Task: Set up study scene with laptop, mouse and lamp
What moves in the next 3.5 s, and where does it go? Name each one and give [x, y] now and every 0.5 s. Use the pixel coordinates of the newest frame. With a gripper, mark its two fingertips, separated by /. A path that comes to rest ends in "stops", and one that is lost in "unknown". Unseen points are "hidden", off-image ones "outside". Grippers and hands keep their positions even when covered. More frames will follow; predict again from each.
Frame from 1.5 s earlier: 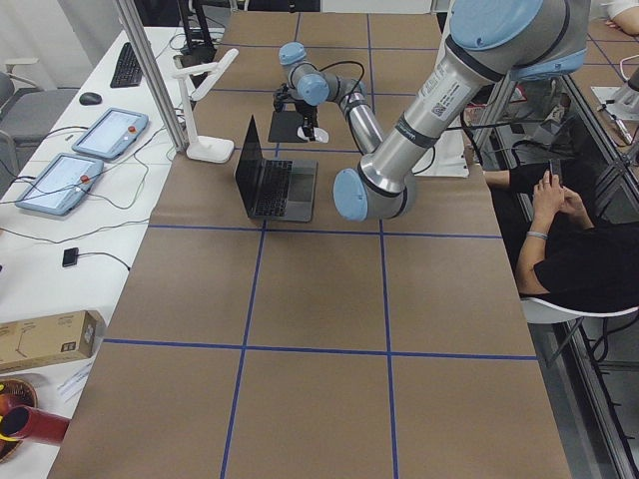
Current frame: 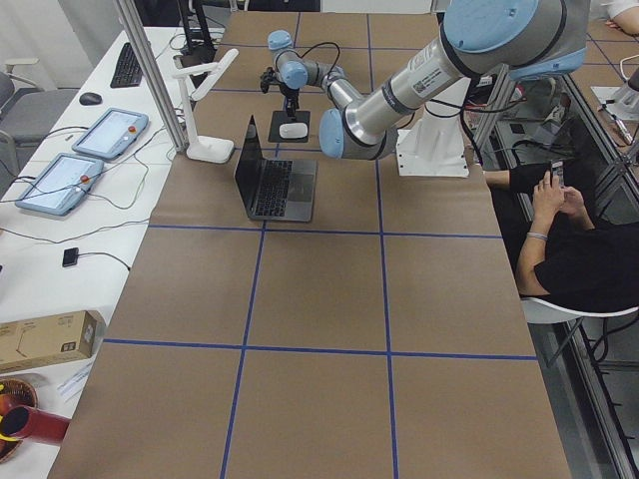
robot's left gripper: [295, 120]/[297, 109] [295, 121]/[298, 109] [293, 120]/[299, 105] [282, 146]/[291, 129] [254, 193]/[268, 174] [232, 259]/[247, 233] [258, 316]/[272, 285] [295, 333]/[305, 299]
robot's right gripper: [289, 7]/outside [289, 7]/outside [285, 3]/outside [281, 2]/outside [289, 4]/outside outside outside outside

